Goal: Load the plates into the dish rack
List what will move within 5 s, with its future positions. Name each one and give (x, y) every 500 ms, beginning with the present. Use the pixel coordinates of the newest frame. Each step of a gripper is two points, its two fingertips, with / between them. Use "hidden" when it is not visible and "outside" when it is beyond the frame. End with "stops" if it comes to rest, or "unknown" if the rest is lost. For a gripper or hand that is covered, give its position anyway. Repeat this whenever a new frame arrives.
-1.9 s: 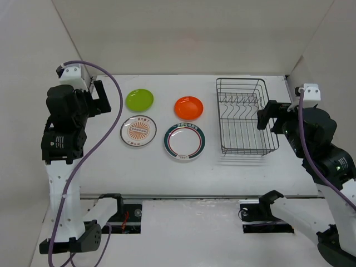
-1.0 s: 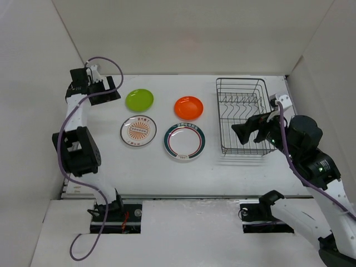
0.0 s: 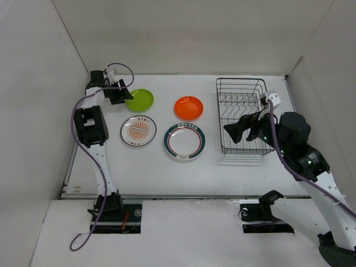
green plate: (140, 100) (141, 99) (143, 86) (153, 91) (163, 98) (179, 95) (202, 95) (225, 96) (234, 98) (229, 102) (228, 103)
robot's left gripper: (125, 101)/(132, 98) (129, 100)/(129, 99) (131, 84)/(131, 84) (139, 85)/(139, 85) (150, 90)/(150, 90) (143, 90)/(155, 91) (141, 90)/(157, 92) (137, 89)/(155, 91) (137, 89)/(155, 91) (138, 90)/(155, 92) (162, 96)/(175, 97)
robot's right gripper: (224, 125)/(242, 116) (222, 124)/(240, 115) (208, 119)/(223, 113) (185, 96)/(195, 91) (169, 103)/(175, 100) (185, 94)/(186, 94) (240, 84)/(242, 84) (243, 97)/(245, 97) (240, 97)/(242, 97) (235, 91)/(250, 92) (230, 92)/(251, 93)

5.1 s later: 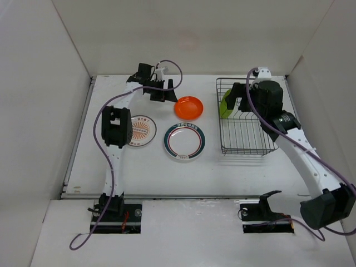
orange plate: (189, 108) (189, 108) (191, 110) (184, 92) (190, 97) (196, 101) (235, 88) (255, 89) (249, 94) (241, 98) (236, 103)
robot's left gripper: (165, 100)/(177, 101) (173, 105)/(182, 105) (179, 106)/(179, 106) (172, 91)/(173, 91) (172, 85)/(173, 85) (185, 94)/(186, 94) (174, 87)/(187, 91) (164, 86)/(180, 91) (161, 85)/(178, 90) stops
robot's right gripper: (227, 98)/(246, 97) (221, 107)/(239, 106) (220, 112)/(238, 111) (217, 122)/(234, 121) (208, 102)/(224, 100) (201, 103)/(208, 102) (234, 88)/(235, 88) (260, 90)/(262, 90) (255, 93)/(257, 93) (247, 94)/(249, 94) (242, 93)/(253, 95)

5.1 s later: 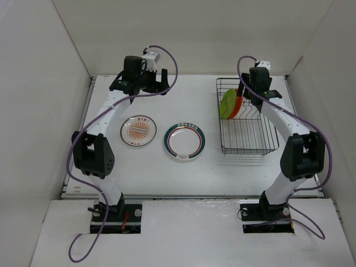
white plate with orange sunburst: (139, 131) (139, 131) (139, 131) (139, 128) (134, 122) (140, 109) (151, 112) (185, 100) (258, 75) (260, 89) (255, 96)
robot's left gripper: (151, 83)/(168, 88) (105, 118)/(123, 118) (119, 132)/(130, 131) (129, 130)/(130, 130) (119, 117)/(120, 117) (120, 100)/(121, 100) (130, 103)/(131, 104) (126, 103)/(136, 105) (119, 98)/(136, 100) stops
robot's right gripper: (243, 91)/(259, 94) (230, 86)/(247, 84) (209, 102)/(223, 96) (209, 105)/(223, 99) (204, 109)/(216, 104) (177, 108)/(184, 99) (158, 113)/(159, 111) (199, 92)/(200, 91) (268, 82)/(269, 82) (269, 92)/(270, 92) (263, 97)/(265, 97)

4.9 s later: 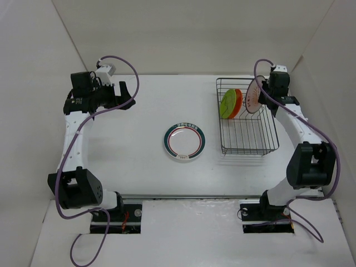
white plate with orange sunburst: (256, 95) (250, 103) stops
white plate with teal rim: (184, 141) (184, 141) (184, 141) (184, 142) (183, 143) (168, 124) (169, 123) (189, 110) (271, 73) (282, 83) (275, 87)
robot's left gripper: (117, 99)/(135, 101) (132, 110)/(147, 113) (151, 123)/(163, 126) (165, 134)/(173, 136) (170, 137)/(171, 137) (150, 110)/(150, 110) (153, 112)/(154, 112) (150, 108)/(157, 113) (146, 104)/(160, 110) (143, 103)/(158, 109) (143, 104)/(158, 110)
robot's right gripper: (264, 97)/(265, 97) (257, 97)/(267, 98) (264, 80)/(285, 85) (252, 87)/(273, 90) (245, 92)/(265, 95) (209, 111)/(222, 103) (181, 126)/(190, 115) (187, 113)/(188, 112) (281, 79)/(284, 79) (289, 88)/(291, 89) (279, 94)/(281, 94)

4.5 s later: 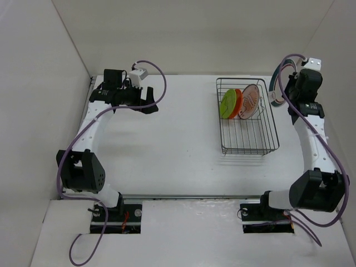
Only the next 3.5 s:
white plate with teal rim: (283, 83) (275, 87) (269, 91) (265, 92) (261, 95) (258, 97) (255, 99) (254, 100)
robot's left gripper: (143, 103)/(158, 109) (143, 104)/(158, 110) (143, 104)/(158, 110) (143, 105)/(158, 111) (143, 105)/(158, 111) (143, 105)/(158, 111) (143, 105)/(158, 111) (111, 92)/(134, 95)
robot's right gripper: (289, 88)/(291, 89) (279, 94)/(281, 94) (275, 95)/(277, 95) (270, 97)/(272, 97) (268, 96)/(273, 97) (265, 95)/(273, 97) (269, 87)/(285, 91) (258, 83)/(281, 85)

